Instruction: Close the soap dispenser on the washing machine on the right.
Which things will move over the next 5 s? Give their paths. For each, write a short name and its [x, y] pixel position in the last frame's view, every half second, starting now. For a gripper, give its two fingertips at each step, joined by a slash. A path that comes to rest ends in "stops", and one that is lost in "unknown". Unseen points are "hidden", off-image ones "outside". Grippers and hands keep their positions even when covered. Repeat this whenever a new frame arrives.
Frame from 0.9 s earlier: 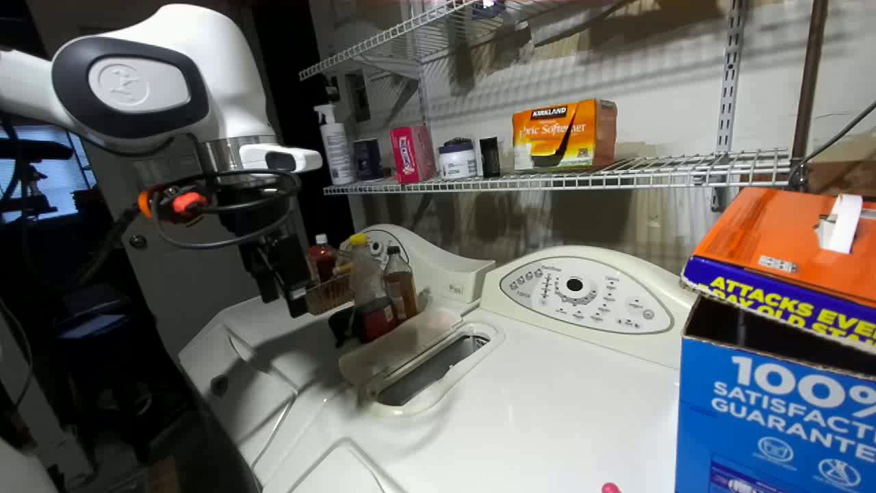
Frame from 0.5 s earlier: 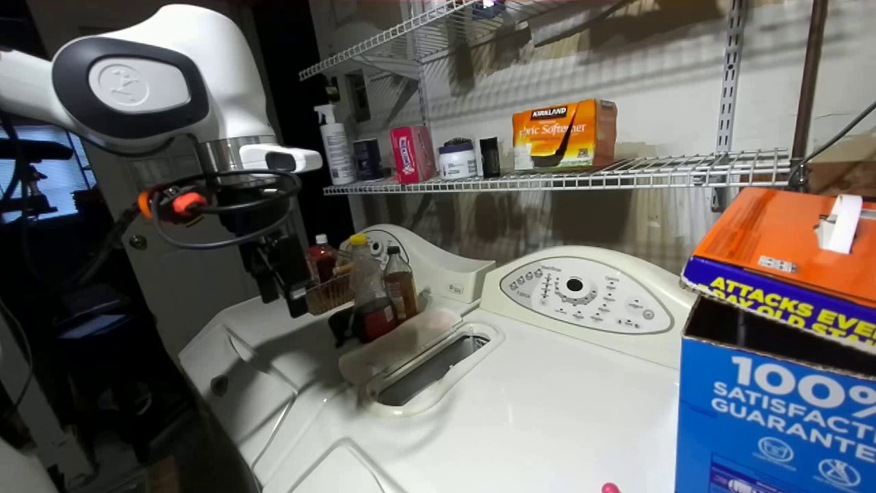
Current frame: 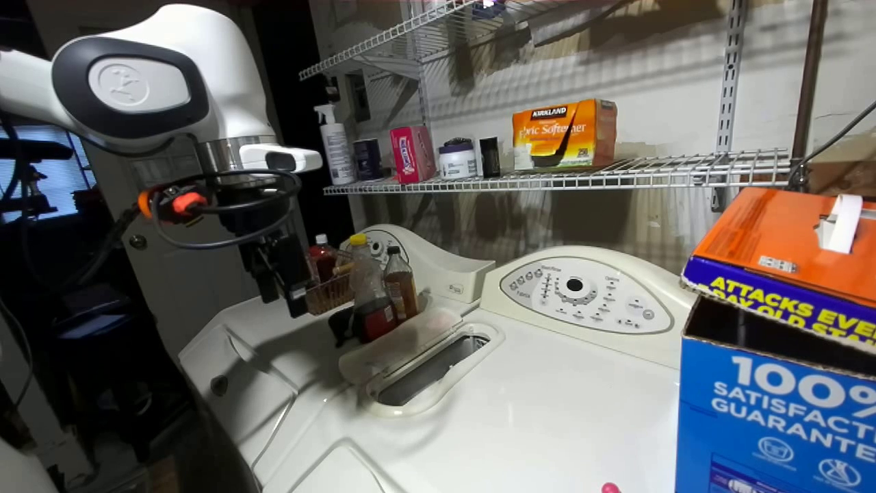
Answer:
gripper: [298, 314]/[272, 302] [292, 298]/[268, 293] [277, 291]/[267, 290] [310, 289]/[303, 295] [325, 290]/[316, 299] [317, 303]/[308, 316] [324, 318]/[316, 326] [345, 325]/[339, 334] [350, 337]/[345, 346] [356, 345]/[352, 355] [362, 342]/[358, 355]

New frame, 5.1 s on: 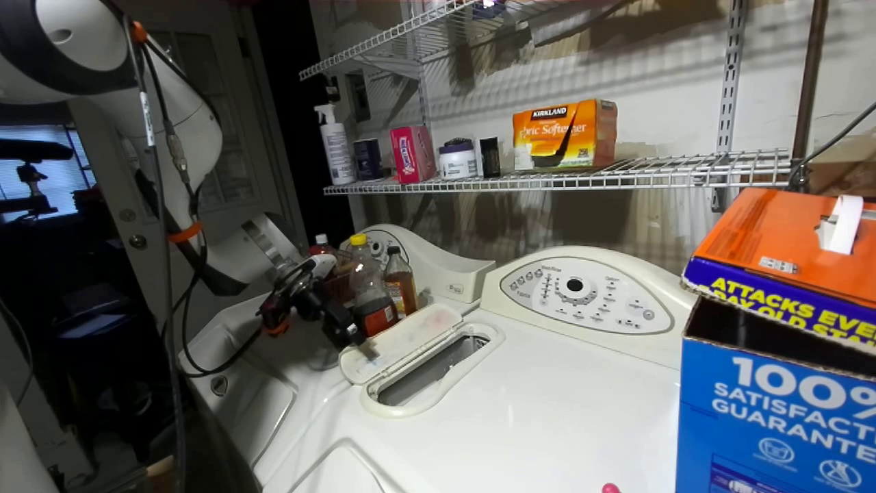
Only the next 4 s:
cream dispenser lid: [401, 344] [402, 341] [404, 337] [407, 334] [413, 335] [431, 362] stops
gripper: [362, 342]/[358, 355] [365, 335]/[364, 350] [368, 324]/[369, 339] [367, 331]/[371, 347] [368, 331]/[376, 348] [370, 336]/[378, 354] [381, 320]/[378, 332] [381, 307]/[362, 316] [342, 300]/[312, 302]

